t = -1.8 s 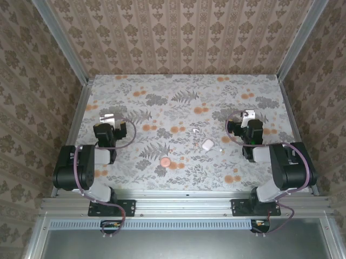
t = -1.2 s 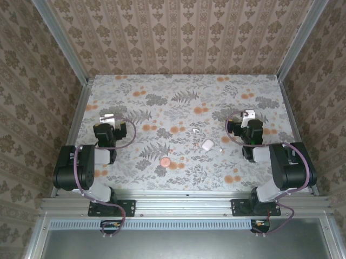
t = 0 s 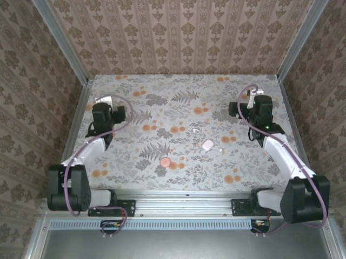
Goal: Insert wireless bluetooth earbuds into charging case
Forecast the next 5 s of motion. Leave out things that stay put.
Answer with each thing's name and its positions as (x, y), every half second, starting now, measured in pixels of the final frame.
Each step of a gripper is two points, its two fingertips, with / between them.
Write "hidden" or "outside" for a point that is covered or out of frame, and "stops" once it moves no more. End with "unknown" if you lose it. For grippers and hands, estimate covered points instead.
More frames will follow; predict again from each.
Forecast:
pink round charging case: (165, 162) (165, 162) (165, 162) (165, 162) (165, 162) hidden hidden hidden hidden (161, 128) (159, 129)
robot's left gripper: (103, 109)/(120, 106) (121, 136)/(134, 130) (126, 159)/(138, 151) (122, 162)/(133, 153) (121, 164)/(132, 154) (121, 164)/(132, 155) (122, 161)/(134, 153) (127, 147)/(137, 142) (132, 137)/(141, 138) (146, 139)/(154, 146) (149, 136)/(157, 144)
robot's right gripper: (233, 103)/(253, 104) (205, 131)/(223, 129) (170, 155)/(184, 151) (161, 166)/(173, 159) (160, 167)/(171, 160) (162, 165)/(169, 160) (162, 164)/(169, 160) (164, 150)/(171, 148) (164, 134)/(171, 135) (161, 129)/(166, 130) (156, 130)/(161, 130)

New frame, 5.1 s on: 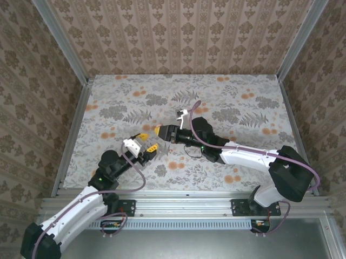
pink round charging case: (158, 129) (156, 131) (155, 132) (155, 132) (154, 132) (154, 131) (158, 131) (163, 131) (166, 130) stops
robot's left gripper: (149, 135)/(157, 143) (149, 133)/(157, 140) (149, 131)/(158, 139) (150, 132)/(157, 138) (153, 134)/(156, 137) (153, 133)/(155, 135) (159, 132)/(161, 134) (163, 130)/(164, 132) (165, 132)/(166, 134) stops
robot's right gripper: (156, 130)/(160, 131) (153, 132)/(157, 132) (152, 134)/(156, 134) (151, 136)/(155, 136) (151, 135)/(155, 135) (164, 131)/(171, 127) (179, 132)/(186, 123) (184, 137)/(188, 124) (179, 138)/(179, 126) (173, 139)/(171, 130) (171, 137)/(169, 129)

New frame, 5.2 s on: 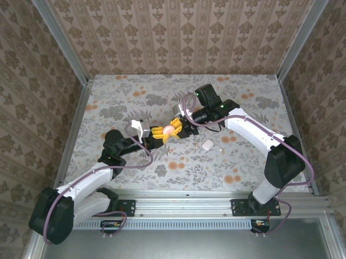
pink round charging case: (169, 131) (169, 133) (176, 142) (176, 143) stops
robot's left gripper: (168, 132)/(169, 134) (167, 130)/(170, 138) (170, 136)/(174, 147) (171, 139)/(174, 149) (175, 142)/(176, 148) (175, 143)/(175, 147) (176, 143)/(176, 147) (176, 144)/(176, 147) (174, 142)/(176, 152) (175, 144)/(176, 151) (175, 145)/(176, 149)
robot's right gripper: (171, 135)/(169, 130) (172, 135)/(171, 132) (180, 143)/(180, 140) (181, 148)/(180, 145) (178, 147)/(177, 144) (185, 148)/(184, 139) (181, 149)/(179, 140) (177, 146)/(176, 141) stops

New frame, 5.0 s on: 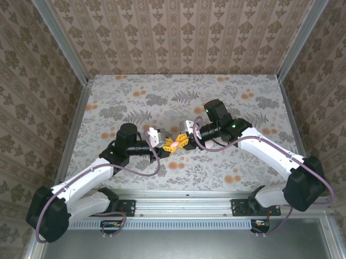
pink round charging case: (175, 145) (175, 145) (175, 143) (174, 141) (162, 132) (144, 126) (140, 126) (136, 127) (135, 127) (136, 128) (148, 128)
robot's left gripper: (175, 145)/(176, 149) (176, 145)/(176, 148) (175, 144)/(176, 147) (174, 143)/(175, 146) (161, 134)/(163, 136) (144, 128)/(146, 129) (138, 129)/(141, 131) (135, 129)/(138, 130) (136, 130)/(138, 131) (136, 131)/(139, 132) (149, 132)/(151, 134)
robot's right gripper: (177, 146)/(176, 143) (176, 146)/(175, 136) (177, 140)/(177, 130) (178, 134)/(178, 125) (183, 133)/(185, 124) (180, 142)/(179, 133) (173, 150)/(170, 143) (171, 153)/(168, 147) (171, 153)/(169, 149) (170, 151)/(169, 149) (176, 143)/(176, 140)

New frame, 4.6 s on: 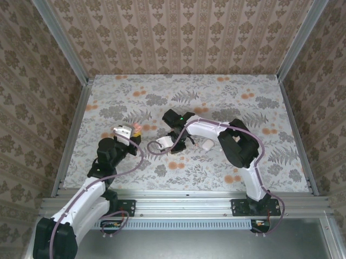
pink round charging case: (137, 128) (152, 129) (162, 128) (166, 127) (169, 125) stops
pink earbud: hidden hidden (180, 131) (175, 126) (171, 122) (170, 122) (170, 122) (170, 123) (170, 123) stops
robot's left gripper: (137, 131)/(140, 132) (153, 132)/(155, 133) (165, 130)/(167, 132) (171, 128)/(172, 130) stops
robot's right gripper: (171, 151)/(170, 149) (178, 140)/(178, 138) (182, 130)/(182, 128) (175, 124)/(175, 122) (170, 124)/(171, 122) (170, 124)/(170, 122) (170, 124)/(171, 122) (170, 124)/(171, 122) (170, 125)/(171, 122) (171, 126)/(172, 124) (171, 128)/(171, 125)

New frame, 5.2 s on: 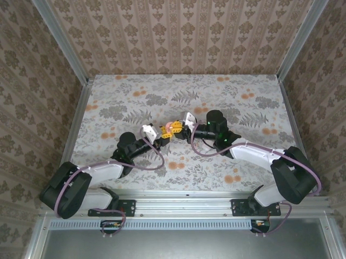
robot's right gripper: (170, 129)/(171, 127) (171, 132)/(172, 128) (171, 132)/(172, 126) (171, 131)/(173, 125) (172, 128)/(174, 123) (176, 129)/(179, 122) (182, 133)/(184, 124) (177, 137)/(178, 130) (175, 138)/(176, 132) (174, 135)/(175, 130) (173, 135)/(174, 129)

